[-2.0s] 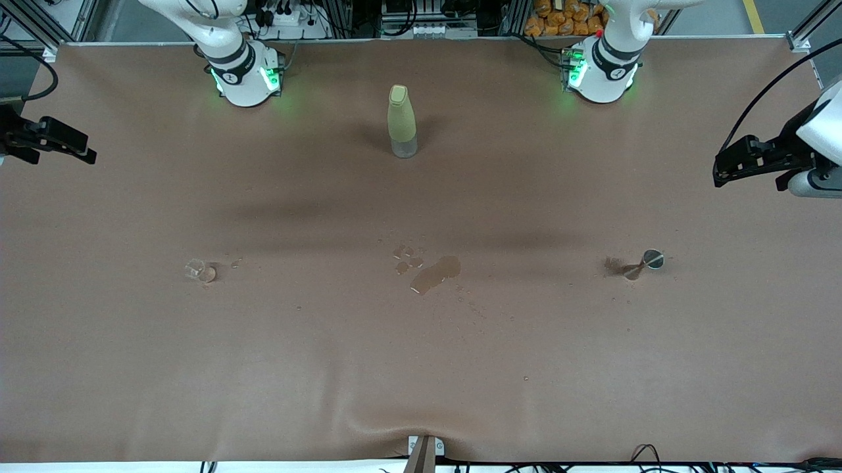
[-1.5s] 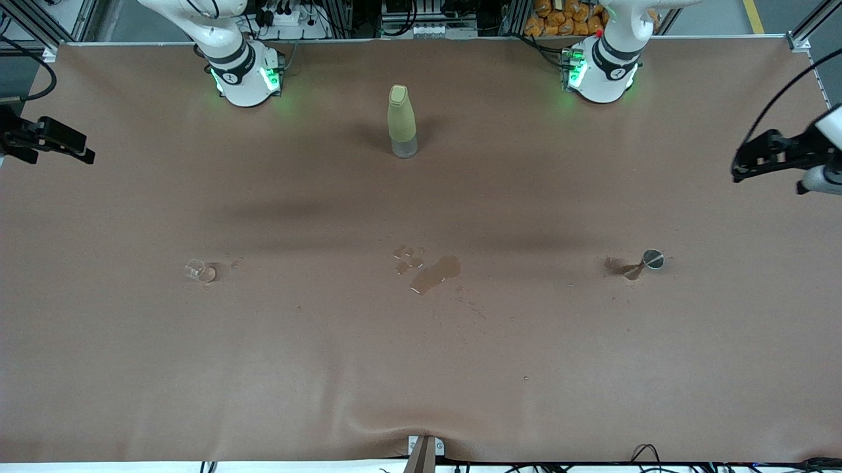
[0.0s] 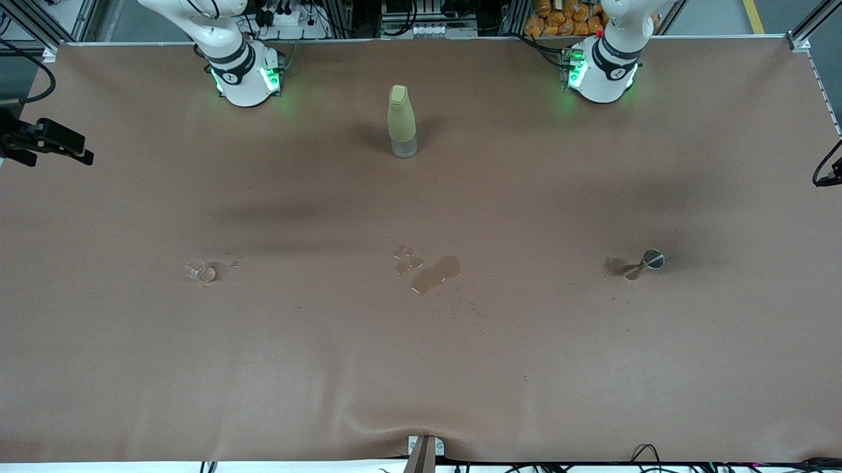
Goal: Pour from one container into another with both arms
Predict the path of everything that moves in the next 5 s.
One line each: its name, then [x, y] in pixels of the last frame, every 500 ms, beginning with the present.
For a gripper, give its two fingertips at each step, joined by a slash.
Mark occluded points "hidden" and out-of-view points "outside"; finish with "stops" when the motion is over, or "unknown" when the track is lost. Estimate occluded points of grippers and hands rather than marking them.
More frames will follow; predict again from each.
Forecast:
robot's left gripper: [817, 186]/outside [792, 208]/[813, 244] [761, 223]/[776, 260] [745, 231]/[757, 268] [717, 238]/[724, 275] [673, 247]/[675, 283] [664, 247]/[665, 283] [650, 249]/[651, 285] [642, 253]/[643, 282] [639, 256]/[639, 278] [638, 261]/[638, 270]
robot's right gripper: [38, 162]/[92, 161] outside/[48, 145] outside/[3, 136] outside outside/[7, 185] [40, 257]/[58, 217] [89, 271]/[103, 233] [123, 273]/[135, 238] [147, 274]/[158, 241] [162, 280]/[175, 248] [175, 281]/[188, 250]

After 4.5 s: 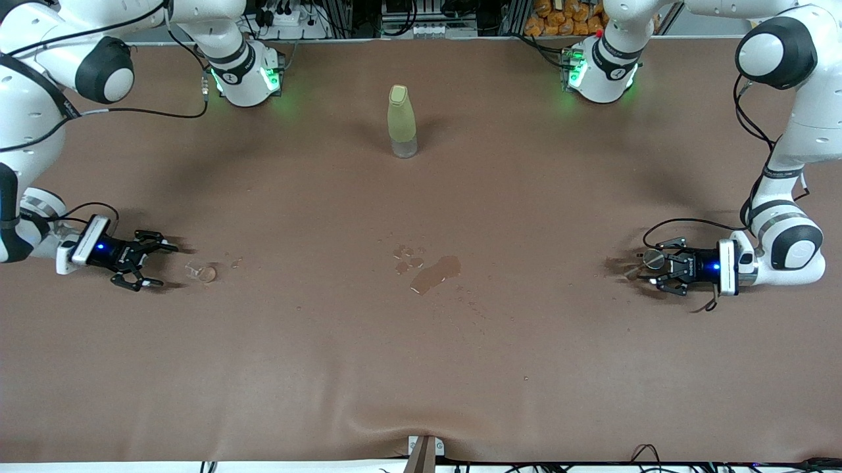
small clear glass cup: [200, 272] [200, 272] [200, 272] [200, 272] [200, 272] [201, 273] [216, 271] [231, 268] [244, 263] [242, 239] [245, 219]
metal jigger: [645, 264] [645, 269] [645, 274] [645, 279] [596, 295] [512, 310] [478, 304] [447, 297] [417, 288] [395, 269] [388, 261]
robot's left gripper: [639, 256]/[639, 278] [638, 261]/[638, 270] [643, 270]/[644, 278] [634, 275]/[635, 284] [596, 290]/[596, 299] [503, 310]/[505, 319] [468, 316]/[470, 324] [429, 301]/[431, 309] [411, 289]/[414, 297] [389, 271]/[390, 279] [383, 263]/[384, 271]
robot's right gripper: [162, 280]/[175, 248] [176, 281]/[188, 250] [186, 284]/[199, 253] [199, 288]/[211, 257] [210, 292]/[221, 262] [224, 282]/[226, 275] [245, 282]/[246, 276] [263, 280]/[264, 274] [275, 266]/[276, 259] [274, 240]/[274, 232] [278, 224]/[278, 216]

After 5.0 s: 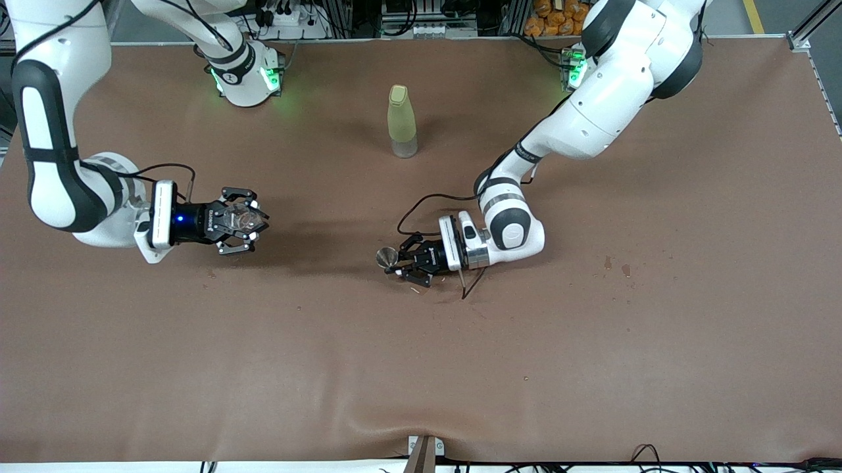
small clear glass cup: [243, 219] [280, 219] [321, 217] [363, 210] [383, 209] [384, 220] [385, 228] [386, 230] [388, 231] [390, 228] [391, 222]
robot's right gripper: [278, 225]/[278, 216] [314, 227]/[314, 219] [356, 227]/[356, 219] [400, 218]/[401, 210] [418, 219]/[420, 211] [416, 230]/[418, 222] [416, 241]/[418, 233] [417, 240]/[419, 233] [419, 238]/[421, 231] [422, 233]/[424, 226] [423, 223]/[424, 216]

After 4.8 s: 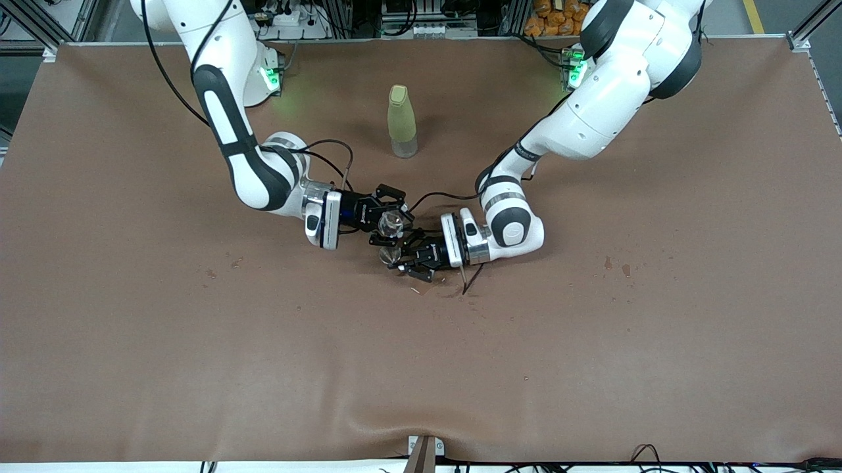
robot's right gripper: [424, 227]/[425, 220] [424, 218]/[425, 212] [426, 213]/[427, 207] [428, 211]/[429, 205] [428, 211]/[429, 206] [430, 210]/[430, 206] stops

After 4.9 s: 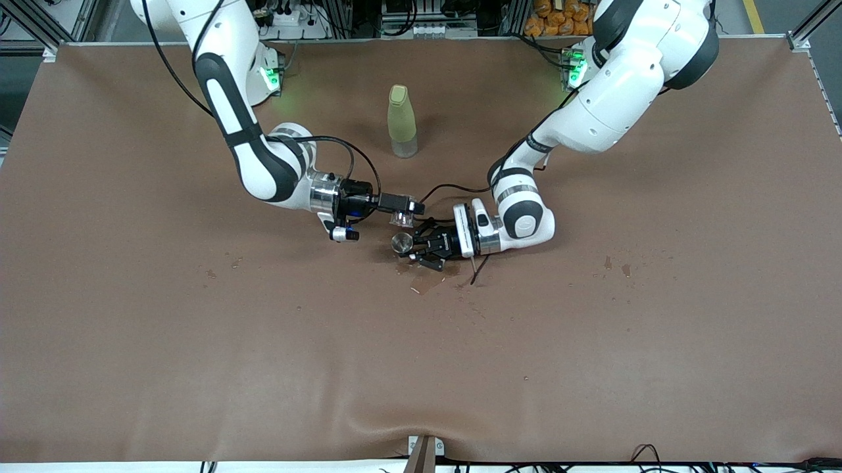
small clear glass cup: [403, 217] [403, 210] [368, 207] [318, 209] [239, 204] [203, 205] [191, 214] [204, 232] [215, 245] [223, 249] [226, 250]
metal jigger: [403, 247] [405, 249] [432, 271] [496, 280] [603, 261] [632, 250] [646, 244] stops
robot's left gripper: [397, 248]/[399, 255] [399, 249]/[400, 256] [423, 272]/[425, 280] [494, 281]/[496, 290] [594, 261]/[595, 270] [621, 250]/[622, 258] [638, 243]/[640, 250] [636, 244]/[637, 252] [638, 243]/[640, 251] [639, 235]/[644, 257] [649, 230]/[656, 263]
robot's right gripper: [436, 210]/[435, 210] [438, 200]/[438, 198] [404, 196]/[403, 191] [351, 203]/[349, 196] [273, 202]/[271, 194] [217, 207]/[217, 200] [219, 217]/[220, 210] [230, 241]/[231, 234] [242, 251]/[243, 245] stops

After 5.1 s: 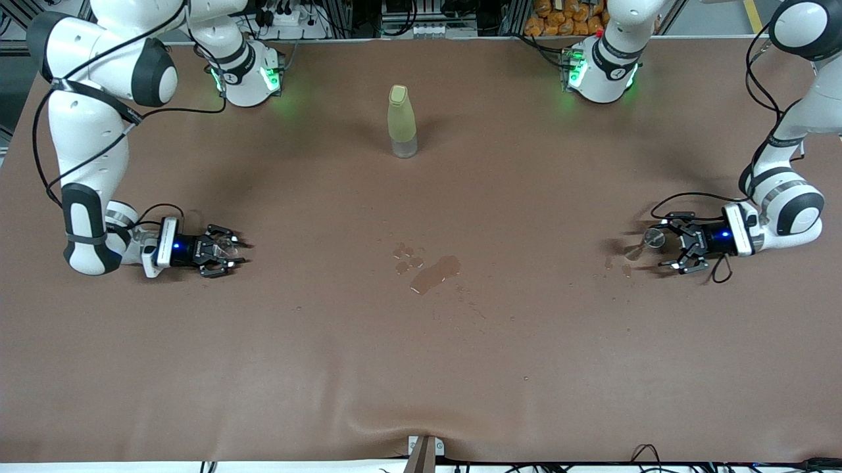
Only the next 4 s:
robot's left gripper: [652, 230]/[660, 264] [687, 233]/[696, 268] [728, 233]/[736, 269] [757, 239]/[771, 275] [773, 246]/[797, 278] [772, 251]/[811, 271] [759, 236]/[802, 240] [709, 227]/[764, 230] [705, 207]/[760, 207]
robot's right gripper: [246, 257]/[247, 244] [225, 263]/[224, 230] [184, 258]/[180, 222] [134, 238]/[132, 202] [72, 199]/[80, 163] [41, 159]/[62, 128] [41, 125]/[82, 105] [70, 121]/[122, 116] [69, 152]/[121, 152]

